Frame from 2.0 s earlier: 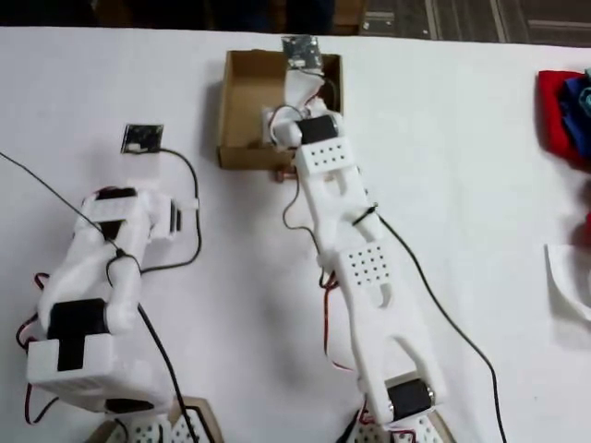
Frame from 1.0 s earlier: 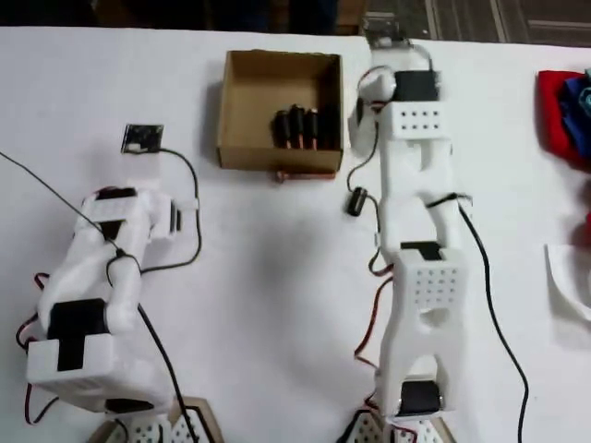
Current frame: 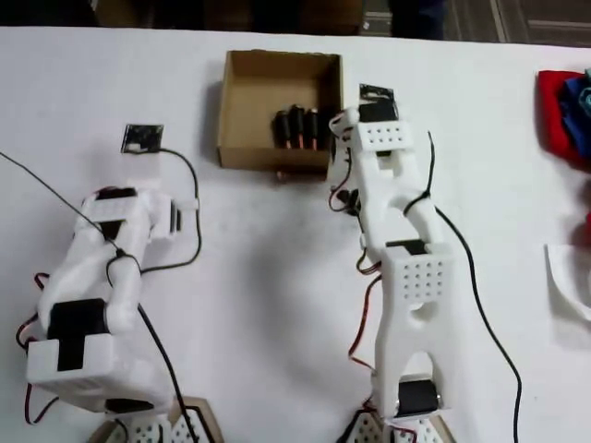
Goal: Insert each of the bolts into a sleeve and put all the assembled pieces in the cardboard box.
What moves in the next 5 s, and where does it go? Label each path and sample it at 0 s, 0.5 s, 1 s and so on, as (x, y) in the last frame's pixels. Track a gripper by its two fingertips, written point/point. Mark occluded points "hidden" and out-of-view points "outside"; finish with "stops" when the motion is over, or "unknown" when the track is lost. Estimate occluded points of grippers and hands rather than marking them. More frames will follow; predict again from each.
black sleeve: (355, 202) (380, 191) (404, 180) (429, 169) hidden hidden hidden hidden hidden hidden hidden
left gripper: (140, 224)/(171, 224) (175, 215)/(205, 212) (209, 206)/(239, 199) (243, 197)/(273, 186) (269, 175)/(298, 164) (284, 172)/(309, 161) (284, 176)/(308, 164) (284, 181)/(307, 168) (279, 186)/(301, 171) (276, 188)/(297, 172) (273, 189)/(293, 172)
right gripper: (344, 197)/(364, 205) (369, 186)/(389, 194) (395, 176)/(414, 182) (421, 166)/(439, 171) (418, 210)/(435, 215) stops

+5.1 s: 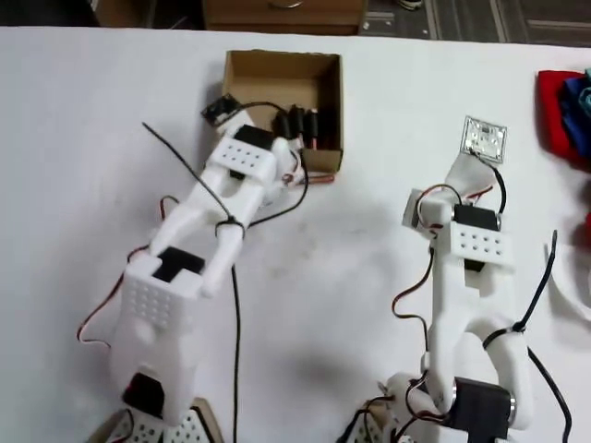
copper bolt: (306, 179) (306, 179) (303, 181) (287, 197) (292, 189) hidden (275, 204) (265, 220) (260, 221) stops
left gripper: (272, 189)/(292, 173) (272, 188)/(291, 172) (270, 191)/(289, 176) (265, 203)/(286, 192) (285, 196)/(307, 186) (272, 201)/(295, 189) (269, 207)/(290, 195) (252, 221)/(270, 230) (246, 219)/(262, 233) (249, 212)/(274, 222) (251, 210)/(281, 220)

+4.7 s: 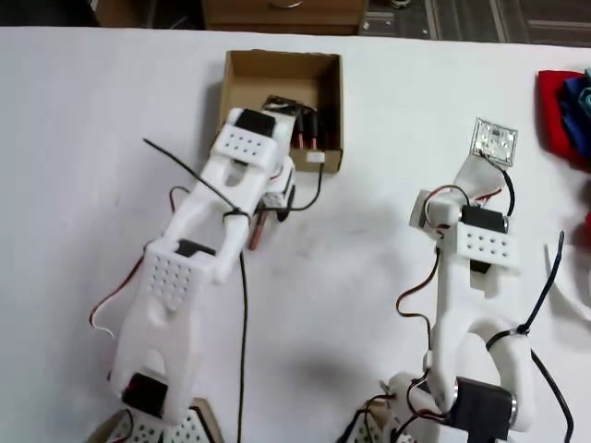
copper bolt: (260, 222) (260, 222) (256, 224) (267, 180) (280, 161) (272, 148) (269, 129) (280, 136) (288, 142) (295, 151) (295, 157)
black sleeve: hidden hidden hidden hidden (402, 210) (365, 213) (324, 212) (313, 201) (315, 203) (312, 210) (306, 218)
left gripper: (251, 210)/(282, 220) (251, 210)/(281, 220) (254, 213)/(264, 217) (265, 167)/(275, 170) (275, 145)/(288, 147) (266, 137)/(282, 140) (261, 129)/(281, 133) (271, 136)/(292, 140) (279, 142)/(300, 146) (285, 150)/(306, 155) (285, 156)/(305, 161)
right gripper: (429, 211)/(446, 216) (429, 211)/(446, 216) (429, 211)/(446, 216) (419, 211)/(436, 215) (393, 211)/(411, 214) (356, 214)/(375, 215) (315, 214)/(334, 212) (304, 201)/(323, 198) (305, 202)/(325, 199) (302, 209)/(322, 205) (295, 216)/(315, 211)

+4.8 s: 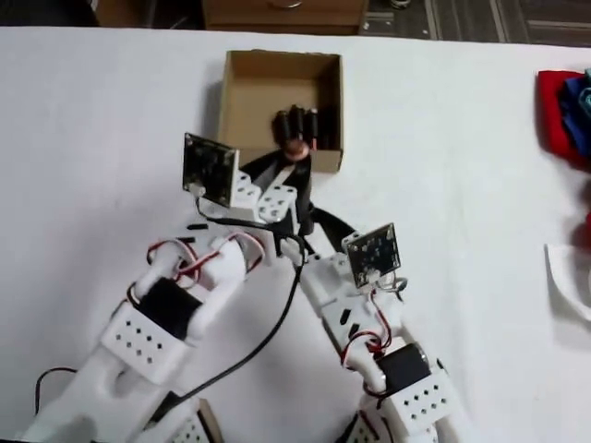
copper bolt: (295, 157) (295, 157) (294, 163) (293, 172) (294, 176) (305, 187) (307, 197) (307, 204) (310, 180) (315, 109) (300, 66)
black sleeve: (306, 218) (306, 218) (305, 218) (304, 218) (305, 217) (308, 216) (308, 216) (306, 218) (307, 188) (314, 111) (299, 65)
left gripper: (285, 156)/(306, 161) (285, 156)/(305, 161) (284, 162)/(304, 167) (283, 170)/(303, 175) (284, 174)/(304, 178) (295, 184)/(322, 193) (293, 190)/(353, 211) (278, 178)/(332, 193) (241, 178)/(291, 187) (173, 195)/(222, 198) (131, 205)/(179, 204)
right gripper: (295, 216)/(315, 211) (295, 216)/(315, 211) (295, 216)/(314, 210) (294, 216)/(313, 210) (295, 216)/(314, 210) (298, 214)/(318, 209) (299, 215)/(318, 210) (297, 216)/(316, 210) (298, 186)/(317, 182) (305, 112)/(323, 110) (290, 67)/(308, 66)

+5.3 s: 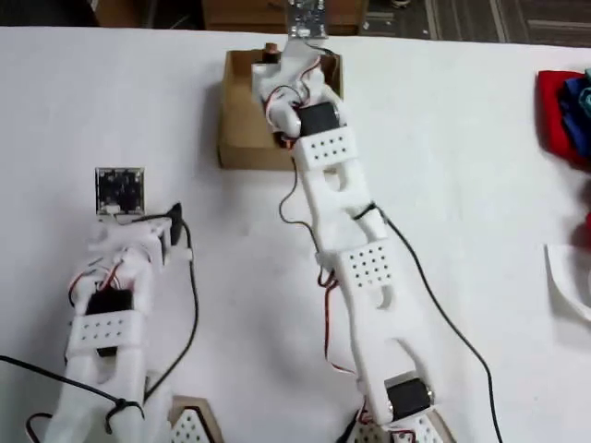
copper bolt: (272, 66) (267, 103) (269, 115) (267, 121) (265, 126) hidden hidden (263, 131) stops
black sleeve: (272, 64) (265, 97) (267, 108) hidden hidden hidden hidden (260, 121) stops
left gripper: (130, 205)/(178, 204) (134, 205)/(183, 204) (134, 205)/(183, 204) (134, 205)/(183, 204) (134, 205)/(183, 204) (134, 205)/(183, 204) (133, 203)/(183, 202) (127, 202)/(179, 202) (113, 220)/(170, 218) (144, 254)/(194, 254) (171, 286)/(213, 293)
right gripper: (262, 66)/(281, 65) (257, 99)/(274, 96) (259, 110)/(275, 107) (257, 114)/(276, 111) (255, 118)/(276, 115) (255, 118)/(278, 115) (293, 88)/(317, 89) (341, 59)/(368, 62) (391, 125)/(426, 130) (378, 263)/(410, 270) (360, 307)/(385, 311)

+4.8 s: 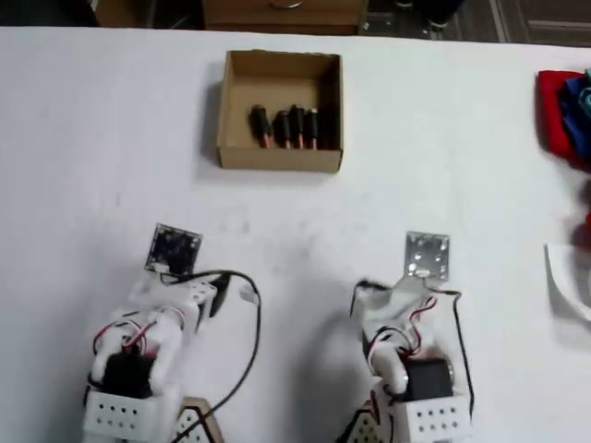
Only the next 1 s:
left gripper: (187, 267)/(228, 275) (170, 294)/(212, 301) (168, 299)/(209, 305)
right gripper: (361, 284)/(388, 288) (361, 310)/(386, 313) (361, 311)/(386, 315)

